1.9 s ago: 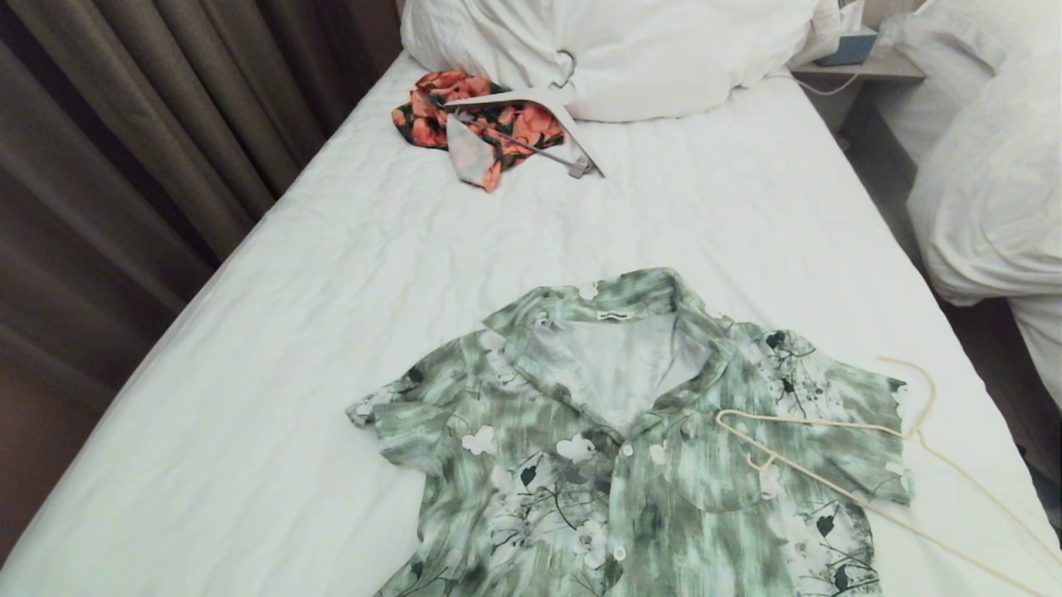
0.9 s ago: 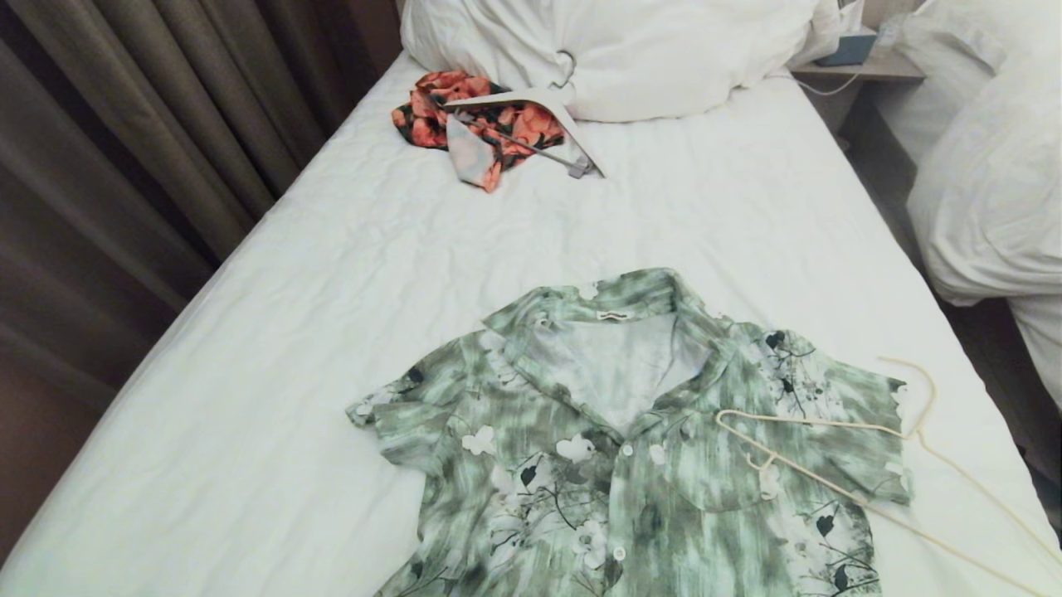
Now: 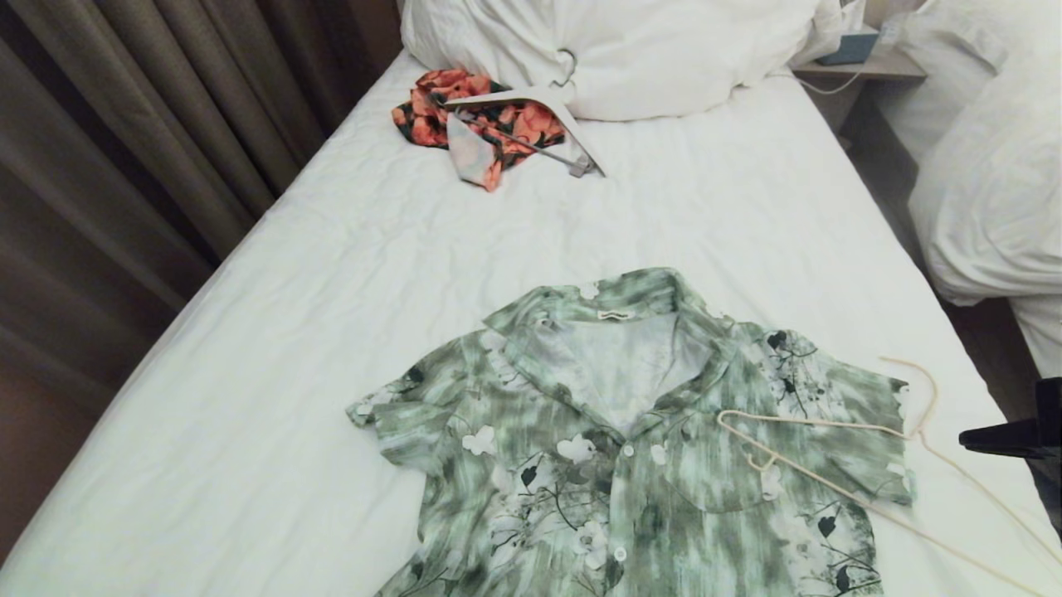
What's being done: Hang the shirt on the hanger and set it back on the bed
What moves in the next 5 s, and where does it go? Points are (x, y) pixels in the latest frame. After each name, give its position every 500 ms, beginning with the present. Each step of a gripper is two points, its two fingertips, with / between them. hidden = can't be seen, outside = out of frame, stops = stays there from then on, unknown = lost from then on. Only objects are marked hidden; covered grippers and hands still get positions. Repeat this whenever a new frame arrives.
thin cream wire hanger: (904, 473) (904, 473) (904, 473) (904, 473) (904, 473) (901, 471) (894, 470) (899, 461) (918, 441) (893, 428) (889, 396)
robot's right gripper: (955, 446)/(956, 447) (1010, 492)/(1010, 493) (995, 498)/(997, 500) (977, 469)/(988, 497) (958, 479)/(958, 508) (941, 486)/(932, 507) (932, 493)/(925, 506) (941, 493)/(940, 494) (979, 471)/(978, 470) (965, 458)/(963, 455) (923, 404)/(920, 400)

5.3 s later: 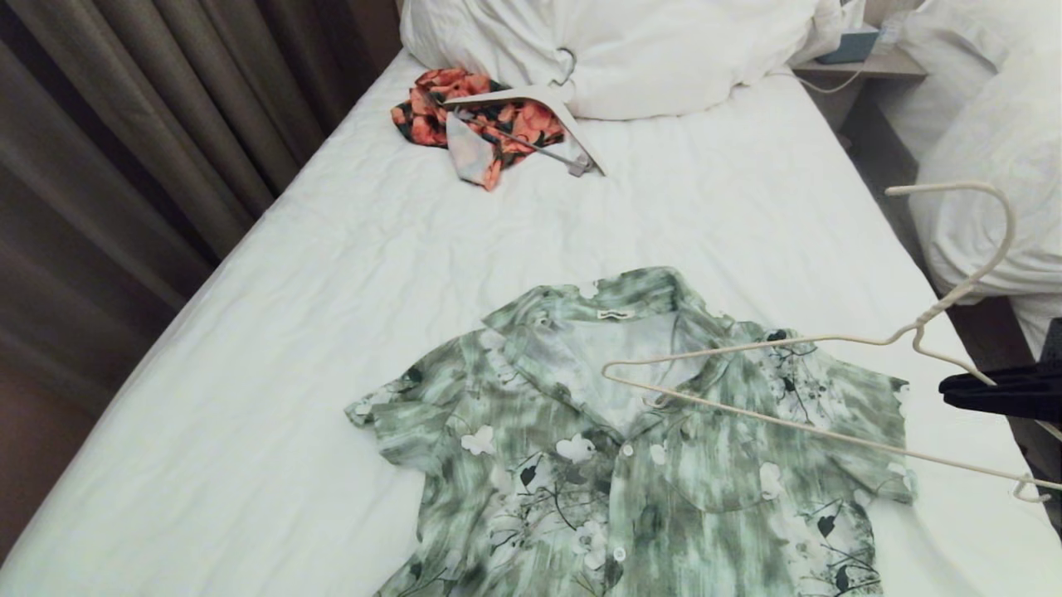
thin cream wire hanger: (891, 376) (908, 359) (925, 343) (939, 327) (915, 336) (910, 334) (906, 333) (904, 333) (903, 330) (897, 331) (892, 332)
robot's left gripper: outside outside (168, 579)/(170, 580) (390, 442)/(391, 442) (511, 366)/(512, 366) (493, 362)/(523, 365) (504, 365)/(549, 373) (536, 368)/(588, 378) (515, 371)/(566, 374) (514, 368)/(565, 369) (537, 355)/(586, 352)
robot's right gripper: (934, 396)/(932, 392) (1010, 378)/(1007, 374) (1036, 365)/(1032, 362) (1004, 354)/(1001, 350) (975, 353)/(973, 350) (968, 349)/(966, 346) (966, 350)/(964, 347) (965, 347)/(963, 344) stops

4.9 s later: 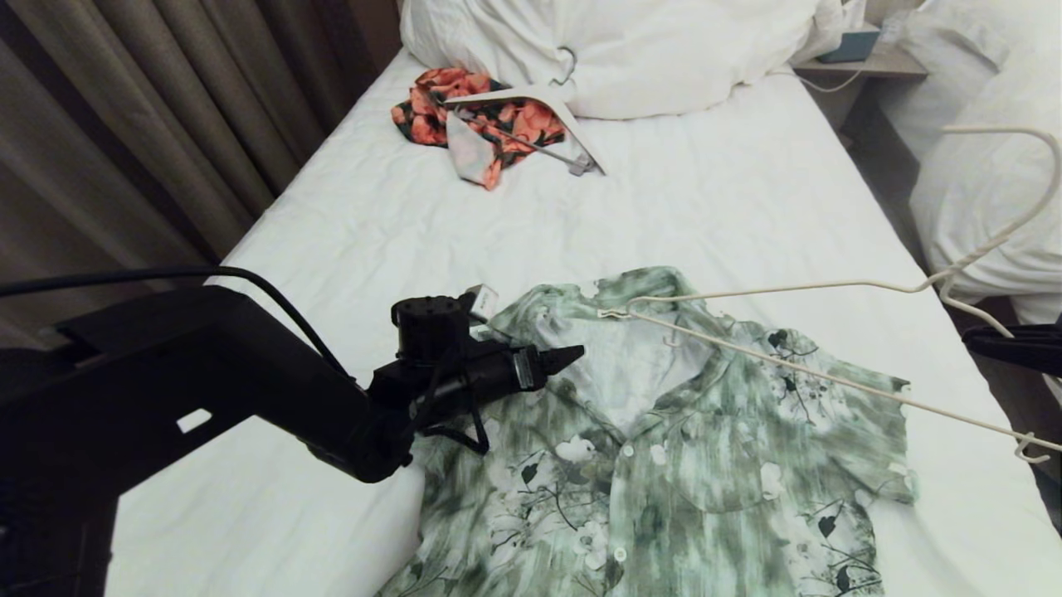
green floral shirt: (637, 461) (636, 459) (636, 456) (631, 453) (631, 451) (634, 448) (643, 451) (665, 456) (676, 459) (682, 462) (686, 464)
thin cream wire hanger: (893, 332) (890, 336) (887, 341) (874, 351) (820, 355) (807, 349) (795, 345) (787, 351) (776, 354) stops
robot's left gripper: (536, 359)/(586, 357) (545, 348)/(577, 345) (551, 335)/(553, 335) (530, 315)/(533, 315) (559, 303)/(563, 303) (650, 324)/(655, 325) (716, 309)/(721, 310) (815, 344)/(823, 346) (881, 384)/(890, 387) (900, 424)/(908, 428) (894, 450)/(902, 454)
robot's right gripper: (958, 344)/(955, 341) (954, 345)/(952, 343) (941, 351)/(939, 348) (926, 359)/(924, 356) (872, 364)/(870, 361) (861, 352)/(859, 349) (846, 349)/(844, 346) (841, 346)/(839, 344) (830, 350)/(827, 347) stops

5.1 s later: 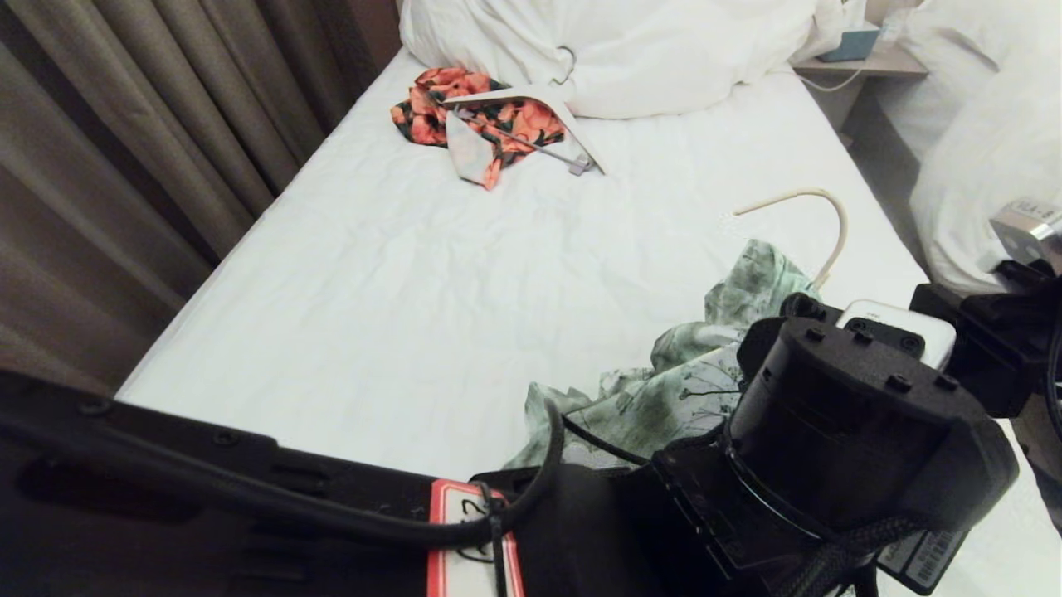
green floral shirt: (687, 464) (687, 462) (684, 461) (678, 462) (668, 469) (660, 474) stops
thin cream wire hanger: (773, 355) (784, 354) (786, 353) (781, 354) (758, 366) (733, 374) (724, 368) (724, 355) (727, 360) (730, 366) (732, 373)
robot's left gripper: (894, 457)/(902, 461) (839, 448)/(937, 507) (679, 547)/outside (567, 548)/(587, 573) (417, 440)/(418, 441) (368, 380)/(389, 400) (428, 362)/(494, 443) (523, 347)/(611, 442) (565, 359)/(661, 467) (612, 379)/(676, 450) (637, 414)/(644, 423)
robot's right gripper: (829, 350)/(826, 348) (840, 348)/(838, 345) (857, 343)/(854, 340) (851, 349)/(848, 345) (838, 366)/(834, 362) (817, 372)/(812, 367) (803, 363)/(799, 359) (804, 351)/(800, 347) (805, 354)/(801, 350) (812, 360)/(808, 356) (818, 351)/(815, 347)

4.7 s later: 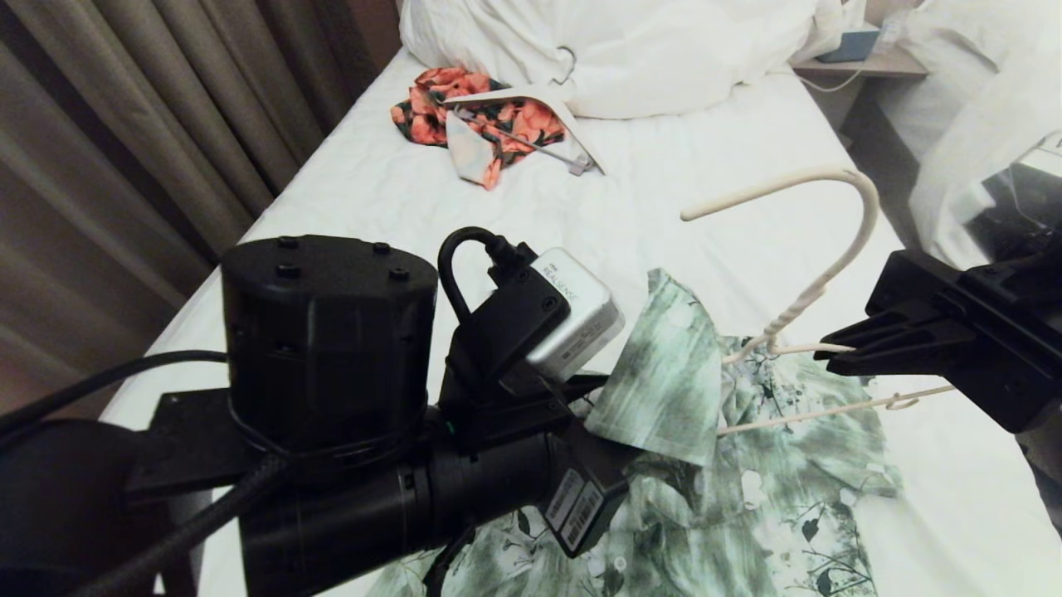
green floral shirt: (655, 476) (655, 478) (655, 481) (652, 475) (649, 454) (646, 439) (644, 430) (642, 424) (640, 417) (637, 412) (633, 406)
thin cream wire hanger: (730, 368) (733, 376) (737, 385) (713, 345) (689, 270) (681, 238) (675, 219) (668, 206) (660, 188) (655, 172) (650, 157)
robot's left gripper: (628, 400)/(657, 431) (637, 414)/(644, 422) (636, 411)/(644, 419) (632, 402)/(637, 408) (648, 353)/(654, 358) (645, 323)/(652, 328) (638, 306)/(645, 311) (634, 298)/(641, 302) (632, 284)/(639, 288) (629, 274)/(637, 278) (626, 263)/(633, 266)
robot's right gripper: (813, 360)/(809, 355) (823, 345)/(820, 343) (830, 346)/(823, 339) (902, 364)/(823, 293) (1003, 332)/(901, 257) (1033, 356)/(918, 292) outside/(964, 317) (1057, 383)/(957, 344) (1045, 394)/(952, 356) (1007, 404)/(929, 361) (983, 393)/(905, 372)

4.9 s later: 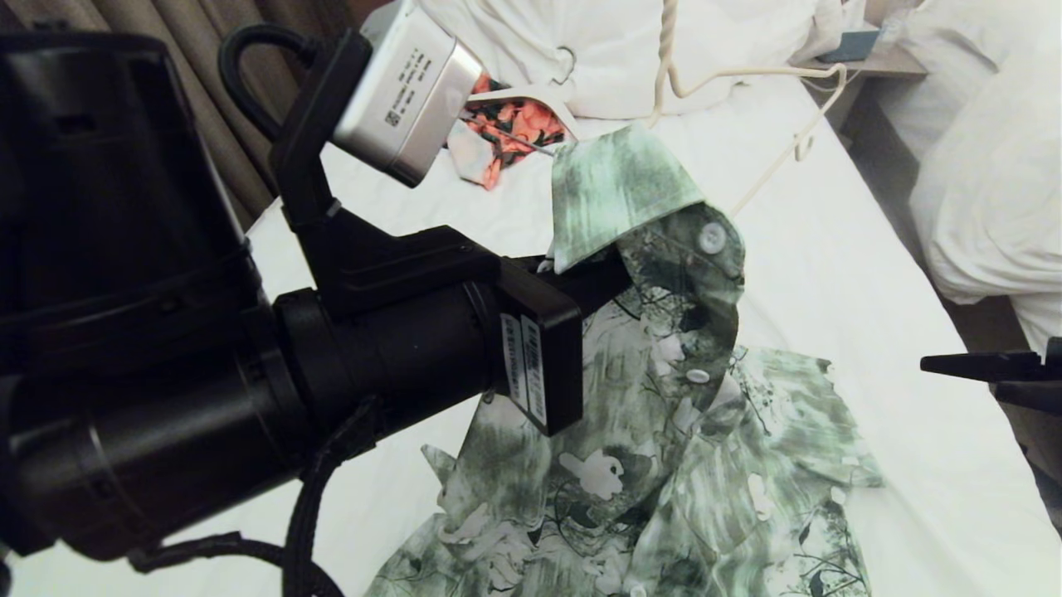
green floral shirt: (634, 408) (629, 400) (621, 389) (613, 379) (606, 370) (598, 361) (593, 355) (589, 352) (587, 350) (584, 348) (594, 362)
thin cream wire hanger: (652, 161) (644, 145) (635, 122) (625, 103) (615, 87) (606, 72) (597, 60) (592, 53) (588, 48) (584, 43) (600, 70)
robot's left gripper: (627, 267)/(635, 270) (624, 256)/(632, 260) (618, 244)/(625, 248) (605, 223)/(613, 226) (599, 212)/(607, 215) (594, 205)/(602, 207) (590, 197)/(598, 200) (585, 192)/(593, 194) stops
robot's right gripper: (990, 393)/(910, 365) (976, 379)/(902, 373) (902, 369)/(897, 372) (835, 395)/(835, 396) (757, 387)/(757, 387) (733, 392)/(733, 395) (718, 366)/(718, 386) (677, 354)/(684, 382) (653, 338)/(661, 373) (639, 334)/(649, 371) (635, 336)/(642, 364)

